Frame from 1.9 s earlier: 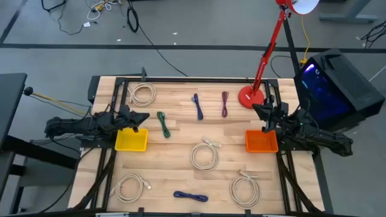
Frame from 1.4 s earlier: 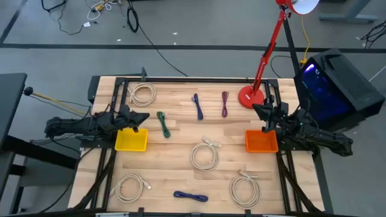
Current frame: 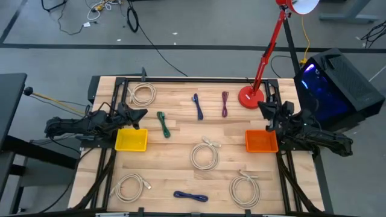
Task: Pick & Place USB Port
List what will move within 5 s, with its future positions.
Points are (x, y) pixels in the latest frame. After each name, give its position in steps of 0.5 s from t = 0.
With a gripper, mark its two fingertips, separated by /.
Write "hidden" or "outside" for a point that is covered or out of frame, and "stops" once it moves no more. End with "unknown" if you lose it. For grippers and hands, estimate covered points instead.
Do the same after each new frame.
robot's left gripper: (148, 111)/(148, 110) (148, 113)/(148, 112) (148, 113)/(148, 112) (146, 105)/(146, 106) (145, 104)/(145, 105) (148, 89)/(151, 92) (144, 68)/(148, 73) (143, 90)/(146, 94) (144, 97)/(148, 104) (146, 98)/(149, 104) (147, 99)/(150, 104)
robot's right gripper: (258, 102)/(258, 102) (261, 97)/(261, 97) (254, 99)/(254, 99) (250, 102)/(250, 102) (251, 102)/(251, 102) (247, 106)/(247, 106) (244, 112)/(244, 112) (244, 115)/(244, 115) stops

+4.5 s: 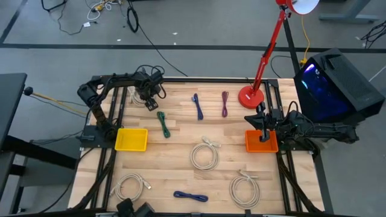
coiled white USB cable: (142, 95) (142, 94) (141, 93) (133, 97) (126, 114) (127, 127) (127, 133) stops
robot's left gripper: (146, 98)/(149, 104) (147, 99)/(150, 104) (147, 102)/(148, 102) (137, 104)/(137, 105) (135, 122)/(136, 123) (136, 136)/(136, 137) (133, 144)/(134, 145) (133, 142)/(133, 143) (132, 141)/(133, 145) (131, 137)/(134, 143) (132, 137)/(134, 143)

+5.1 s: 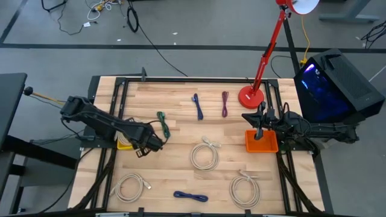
coiled white USB cable: (205, 156) (205, 156) (205, 156) (205, 156) (205, 156) (205, 156) (205, 156) (205, 155) (206, 154) (200, 145) (173, 122)
robot's left gripper: (134, 135)/(136, 141) (154, 137)/(156, 143) (171, 147)/(172, 153) (187, 153)/(184, 159) (198, 155)/(194, 160) (198, 159)/(195, 164) (198, 161)/(195, 166) (198, 161)/(195, 166) (199, 162)/(196, 166) (202, 154)/(202, 155) (173, 128)/(173, 129)

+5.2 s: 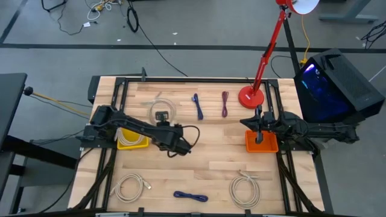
coiled white USB cable: (162, 112) (138, 115) (133, 125) (131, 127) stops
robot's left gripper: (163, 125)/(163, 126) (142, 125)/(143, 127) (141, 136)/(141, 137) (137, 139)/(137, 141) (138, 141)/(138, 142) (138, 142)/(139, 145) (140, 141)/(141, 143) (139, 142)/(143, 147) (142, 138)/(146, 144) (142, 133)/(145, 140) (145, 171)/(147, 178)

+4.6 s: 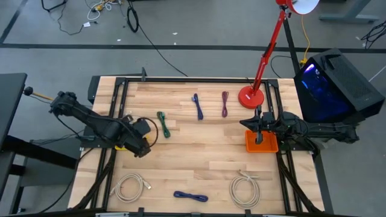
coiled white USB cable: (130, 188) (130, 188) (130, 188) (130, 188) (130, 188) (134, 188) (140, 170) (148, 141) (145, 130) (135, 133) (129, 133)
robot's left gripper: (142, 133)/(146, 140) (141, 175)/(143, 182) (135, 177)/(134, 185) (135, 172)/(134, 179) (136, 173)/(134, 181) (138, 176)/(138, 178) (148, 159)/(148, 161) (149, 132)/(150, 134) (144, 121)/(145, 123) (129, 119)/(130, 120) (120, 122)/(121, 123)

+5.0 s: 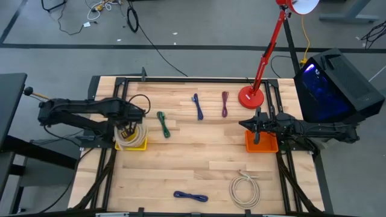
robot's left gripper: (120, 122)/(121, 123) (118, 123)/(121, 127) (121, 121)/(124, 125) (122, 120)/(125, 124) (122, 121)/(124, 124) (132, 114)/(134, 117) (168, 125)/(168, 129) (184, 133)/(184, 137) (185, 137)/(185, 141) (186, 143)/(186, 148) (185, 145)/(185, 149)
robot's right gripper: (239, 123)/(239, 123) (239, 123)/(239, 123) (239, 123)/(239, 123) (239, 123)/(239, 123) (239, 123)/(239, 123) (239, 123)/(239, 123) (244, 127)/(244, 127) (248, 142)/(247, 140) (229, 181)/(228, 178) (245, 190)/(245, 188) (258, 183)/(259, 181)

